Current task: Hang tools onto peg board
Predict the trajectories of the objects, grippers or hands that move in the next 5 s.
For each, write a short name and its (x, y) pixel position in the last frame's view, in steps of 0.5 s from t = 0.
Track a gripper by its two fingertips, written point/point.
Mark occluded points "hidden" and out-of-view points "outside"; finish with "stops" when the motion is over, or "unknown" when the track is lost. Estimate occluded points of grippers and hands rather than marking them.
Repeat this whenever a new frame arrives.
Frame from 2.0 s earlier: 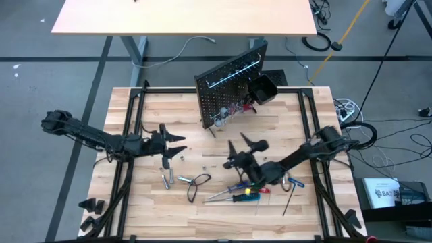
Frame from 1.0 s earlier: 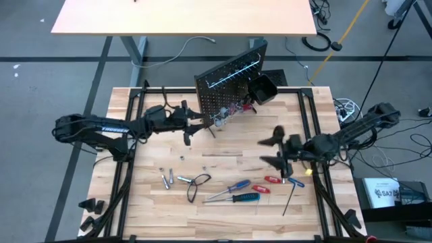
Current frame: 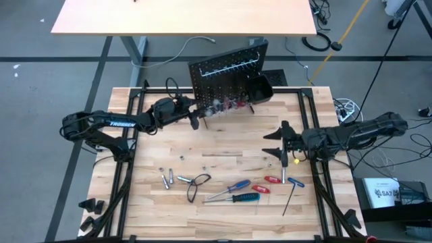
robot's left gripper: (202, 100)/(206, 106) (196, 94)/(201, 100) (192, 91)/(197, 97) (185, 88)/(190, 95) (205, 119)/(208, 128) (233, 113)/(237, 120) (233, 103)/(237, 110) (230, 102)/(235, 109) (228, 113)/(232, 121) (197, 127)/(202, 136) (181, 133)/(184, 142)
robot's right gripper: (262, 149)/(263, 138) (263, 143)/(265, 133) (263, 141)/(266, 131) (262, 141)/(266, 132) (262, 138)/(267, 129) (262, 136)/(267, 126) (262, 133)/(268, 124) (262, 132)/(268, 123) (262, 132)/(268, 123) (262, 132)/(268, 123) (253, 136)/(254, 125)

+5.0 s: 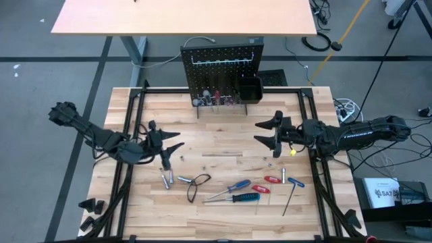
robot's left gripper: (181, 133)/(184, 142) (178, 135)/(182, 144) (181, 145)/(183, 154) (183, 164)/(182, 173) (191, 173)/(190, 181) (205, 178)/(204, 187) (213, 183)/(212, 192) (216, 189)/(214, 198) (215, 192)/(213, 201) stops
robot's right gripper: (253, 136)/(254, 125) (239, 143)/(239, 131) (228, 159)/(228, 148) (229, 179)/(228, 168) (231, 186)/(230, 174) (235, 187)/(233, 175) (245, 197)/(243, 184) (249, 205)/(248, 192) (250, 203)/(250, 191) (248, 201)/(248, 193) (248, 205)/(249, 198)

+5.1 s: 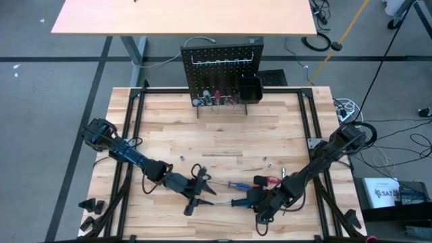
black and teal screwdriver: (233, 202) (228, 200) (222, 192) (223, 191) (224, 190) (225, 187) (226, 179) (226, 170) (230, 155) (234, 141) (238, 126)
robot's left gripper: (216, 195)/(214, 204) (217, 190)/(215, 199) (214, 190)/(213, 198) (213, 189)/(212, 198) (212, 191)/(212, 192) (214, 187)/(214, 188) (214, 173)/(214, 173) (222, 173)/(222, 174) (229, 159)/(229, 160) (230, 144)/(230, 144) (231, 133)/(230, 135)
robot's right gripper: (247, 206)/(247, 199) (244, 201)/(244, 194) (238, 194)/(238, 188) (239, 194)/(238, 187) (239, 193)/(239, 186) (247, 183)/(247, 167) (263, 167)/(267, 152) (251, 176)/(250, 157) (233, 163)/(231, 145) (229, 150)/(228, 137) (228, 131)/(228, 130)

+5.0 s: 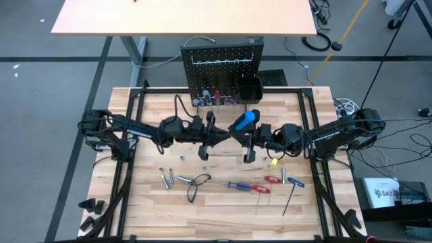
black and teal screwdriver: (238, 126) (256, 100) (263, 66) (255, 61) stops
robot's left gripper: (231, 133)/(230, 135) (222, 121)/(222, 126) (208, 123)/(208, 129) stops
robot's right gripper: (228, 131)/(228, 130) (247, 102)/(247, 101) (252, 72)/(253, 72) (242, 66)/(243, 65) (246, 64)/(247, 63) (248, 61)/(249, 61) (248, 60)/(248, 59) (245, 60)/(246, 60) (246, 61)/(247, 61) (244, 63)/(248, 62) (245, 65)/(248, 63)

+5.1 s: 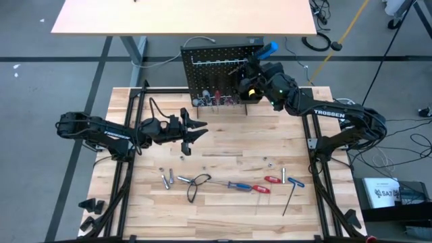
robot's left gripper: (207, 124)/(208, 130) (207, 124)/(208, 130) (207, 124)/(208, 130) (208, 126)/(208, 132) (210, 138)/(210, 144) (206, 160)/(205, 166) (202, 171)/(202, 177) (211, 174)/(211, 181) (211, 183)/(209, 189) (220, 182)/(218, 187) (220, 181)/(218, 186)
robot's right gripper: (245, 65)/(249, 64) (244, 73)/(253, 68) (251, 86)/(261, 79) (261, 114)/(267, 105) (253, 138)/(258, 129) (245, 159)/(247, 150) (234, 173)/(237, 164) (240, 187)/(242, 178) (241, 191)/(242, 181) stops

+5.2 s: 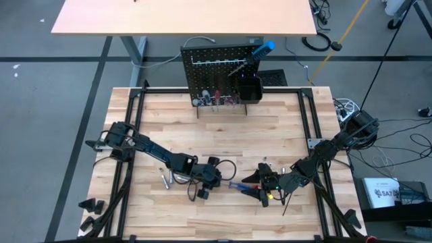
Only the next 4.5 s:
translucent blue screwdriver: (232, 185) (232, 185) (232, 186) (230, 176) (222, 164) (218, 159) (215, 157) (219, 151) (226, 141) (227, 139)
robot's left gripper: (221, 180)/(220, 185) (220, 179)/(219, 184) (219, 181)/(219, 182) (218, 173)/(218, 174) (212, 164)/(212, 164) (214, 163)/(214, 164) (213, 161)/(213, 161) (216, 156)/(216, 156) (220, 149)/(220, 150) (222, 148)/(222, 148)
robot's right gripper: (241, 192)/(242, 182) (241, 191)/(242, 182) (241, 191)/(242, 182) (250, 200)/(246, 188) (259, 208)/(253, 192) (233, 179)/(233, 163) (222, 165)/(222, 150) (219, 157)/(220, 143) (219, 152)/(219, 141) (220, 146)/(220, 140)

